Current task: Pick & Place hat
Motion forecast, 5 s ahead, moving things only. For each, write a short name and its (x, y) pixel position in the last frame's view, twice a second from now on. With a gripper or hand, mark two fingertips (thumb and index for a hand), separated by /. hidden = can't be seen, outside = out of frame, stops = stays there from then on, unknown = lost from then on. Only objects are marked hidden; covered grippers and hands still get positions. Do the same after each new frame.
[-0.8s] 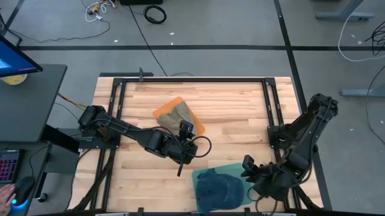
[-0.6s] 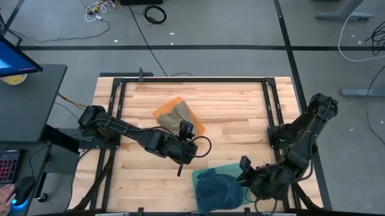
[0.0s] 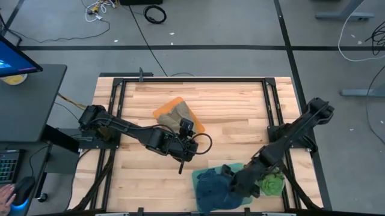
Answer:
human hand: (1, 193)/(10, 185) (1, 193)/(10, 185) (1, 193)/(10, 185) (1, 193)/(11, 185) (1, 193)/(11, 185) (1, 193)/(12, 184) (1, 192)/(13, 184) (1, 191)/(13, 183) (3, 191)/(16, 182) (5, 192)/(19, 182) (7, 192)/(22, 181)
robot's left gripper: (195, 133)/(193, 139) (195, 133)/(193, 139) (188, 128)/(189, 136) (163, 116)/(165, 124) (153, 113)/(155, 119) (151, 119)/(151, 125) stops
robot's right gripper: (230, 192)/(229, 192) (226, 183)/(226, 183) (227, 175)/(227, 175) (234, 141)/(234, 141) (236, 127)/(236, 126) (241, 123)/(241, 123) (243, 122)/(243, 122) (240, 126)/(240, 126) stops

